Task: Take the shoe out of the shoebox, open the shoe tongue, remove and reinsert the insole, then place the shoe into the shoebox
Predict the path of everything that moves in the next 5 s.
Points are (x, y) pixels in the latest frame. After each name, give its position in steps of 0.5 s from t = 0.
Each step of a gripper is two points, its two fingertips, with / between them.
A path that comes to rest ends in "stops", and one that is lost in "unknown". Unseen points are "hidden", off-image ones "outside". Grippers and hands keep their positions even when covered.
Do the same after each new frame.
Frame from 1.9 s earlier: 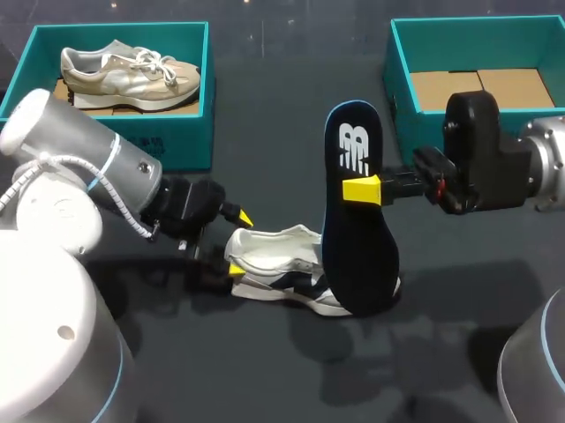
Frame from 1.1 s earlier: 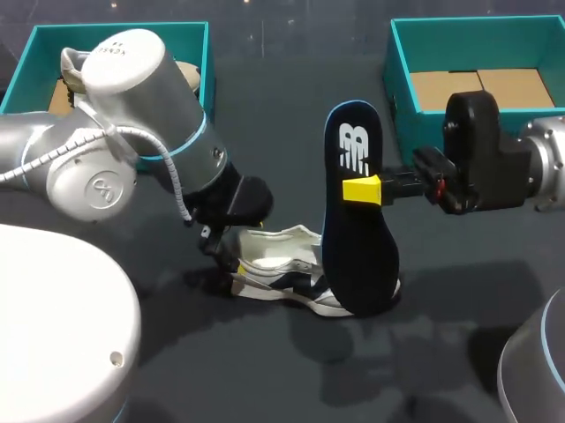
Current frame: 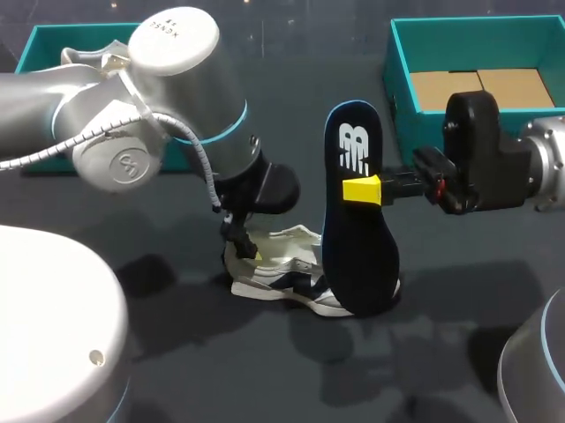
white sneaker: (312, 272) (312, 272) (312, 272) (312, 272) (301, 271) (302, 268) (294, 264) (282, 261) (279, 277) (282, 282) (287, 283)
robot's left gripper: (270, 216)/(257, 258) (293, 216)/(283, 250) (304, 233)/(299, 252) (302, 245)/(300, 252) (297, 249)/(296, 250) (297, 245)/(296, 246) (296, 223)/(295, 224) (293, 231)/(291, 232) (291, 248)/(289, 249) (294, 261)/(293, 261) (301, 264)/(300, 264)

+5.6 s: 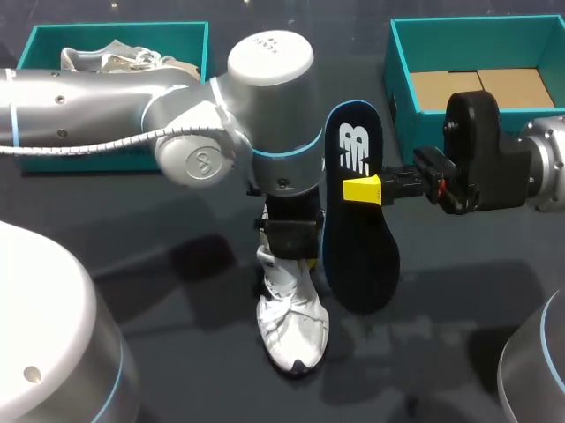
black and blue insole: (358, 210) (358, 210) (358, 210) (358, 210) (358, 210) (358, 210) (364, 207) (373, 202) (376, 183) (375, 166) (373, 149)
robot's left gripper: (307, 266)/(305, 266) (314, 263)/(312, 263) (327, 263)/(307, 262) (352, 221)/(303, 232) (333, 206)/(287, 223) (339, 164)/(300, 190) (327, 139)/(298, 172) (308, 116)/(293, 155) (291, 112)/(282, 155) (290, 113)/(282, 155) (301, 117)/(295, 161)
robot's right gripper: (341, 191)/(341, 189) (342, 191)/(341, 189) (342, 191)/(341, 190) (342, 191)/(341, 189) (341, 191)/(341, 190) (341, 191)/(341, 190) (341, 191)/(341, 190) (352, 183)/(351, 182) (367, 154)/(366, 154) (369, 121)/(368, 122) (360, 111)/(359, 112)

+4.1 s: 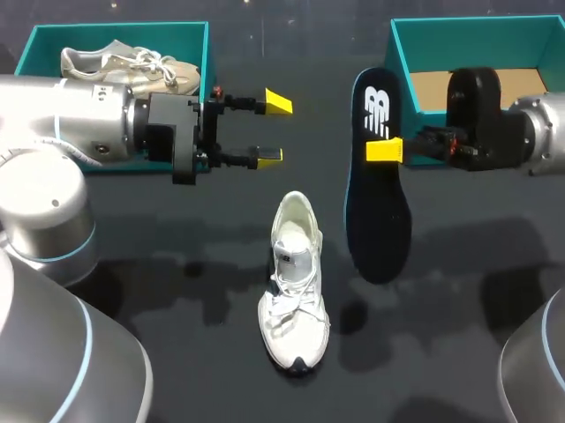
black and blue insole: (377, 179) (375, 162) (371, 149) (360, 150) (350, 149) (341, 148) (331, 149) (331, 149) (326, 146) (298, 145) (272, 149)
robot's left gripper: (290, 112)/(282, 155) (290, 113)/(281, 155) (302, 116)/(295, 159) (313, 122)/(304, 164) (320, 136)/(317, 158) (326, 136)/(322, 155) (335, 138)/(332, 149) (336, 139)/(335, 146) (334, 139)/(333, 141) (301, 137)/(301, 140) (276, 143)/(276, 146)
robot's right gripper: (365, 152)/(363, 152) (368, 119)/(367, 120) (356, 111)/(355, 112) (345, 115)/(344, 117) (331, 109)/(331, 111) (320, 109)/(320, 112) (312, 111)/(312, 113) (311, 110)/(311, 113) (313, 105)/(313, 118) (335, 101)/(330, 141) (344, 102)/(338, 142)

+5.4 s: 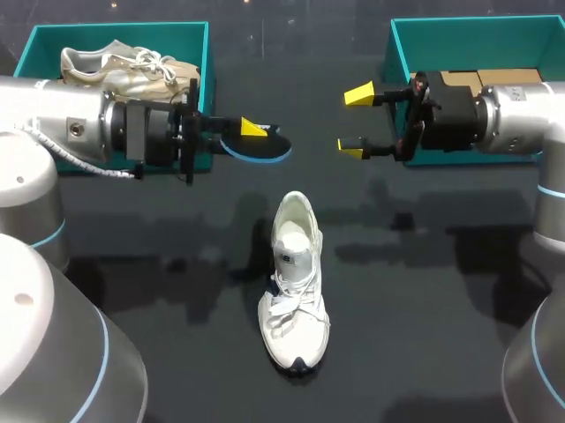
black and blue insole: (257, 144) (263, 129) (257, 115) (253, 112) (257, 120) (259, 130) (265, 144) (272, 156) (282, 158) (288, 160) (288, 160)
robot's left gripper: (266, 138)/(265, 142) (271, 131)/(270, 135) (262, 120)/(262, 123) (261, 122)/(261, 124) (265, 120)/(265, 121) (269, 123)/(269, 122) (272, 134)/(272, 132) (278, 141)/(278, 139) (289, 145)/(290, 143) (294, 146)/(294, 144) (294, 146)/(294, 144)
robot's right gripper: (344, 102)/(338, 142) (344, 102)/(338, 142) (344, 102)/(338, 142) (344, 102)/(338, 142) (344, 102)/(338, 142) (344, 102)/(338, 142) (344, 102)/(338, 142) (344, 102)/(338, 142) (344, 102)/(338, 143) (346, 85)/(353, 129) (342, 46)/(370, 93)

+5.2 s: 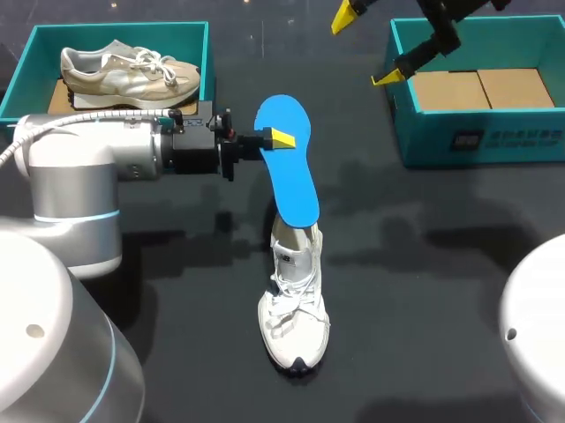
robot's right gripper: (330, 34)/(368, 79) (309, 39)/(365, 70) (290, 46)/(352, 65) (259, 60)/(324, 70) (246, 68)/(312, 71) (238, 63)/(303, 69) (270, 50)/(333, 66) (291, 50)/(346, 76) (305, 67)/(350, 101) (307, 89)/(339, 131) (312, 98)/(330, 143)

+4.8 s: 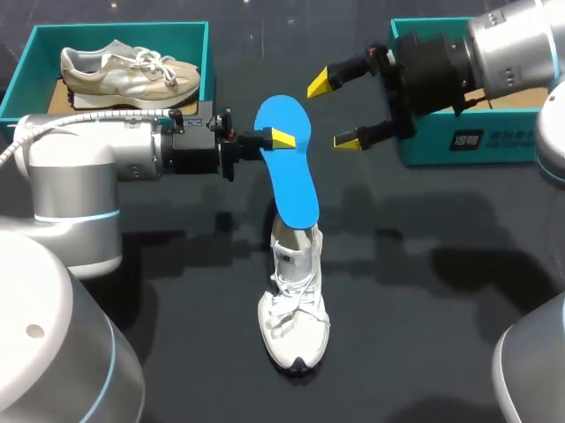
black and blue insole: (288, 160) (288, 160) (281, 145) (272, 126) (263, 106) (258, 105) (254, 108) (251, 111) (252, 121) (256, 128) (269, 132)
robot's left gripper: (294, 146)/(294, 144) (294, 146)/(294, 144) (294, 141)/(294, 139) (281, 122)/(282, 120) (272, 108)/(273, 109) (267, 100)/(267, 102) (259, 107)/(260, 110) (260, 110)/(260, 113) (262, 119)/(262, 122) (264, 124)/(264, 127) (280, 127)/(280, 130)
robot's right gripper: (308, 96)/(331, 140) (317, 104)/(329, 150) (319, 113)/(327, 157) (320, 114)/(328, 158) (320, 113)/(328, 158) (319, 113)/(327, 158) (320, 113)/(327, 158) (319, 113)/(327, 158) (319, 113)/(327, 157) (316, 116)/(325, 159) (298, 120)/(308, 160)

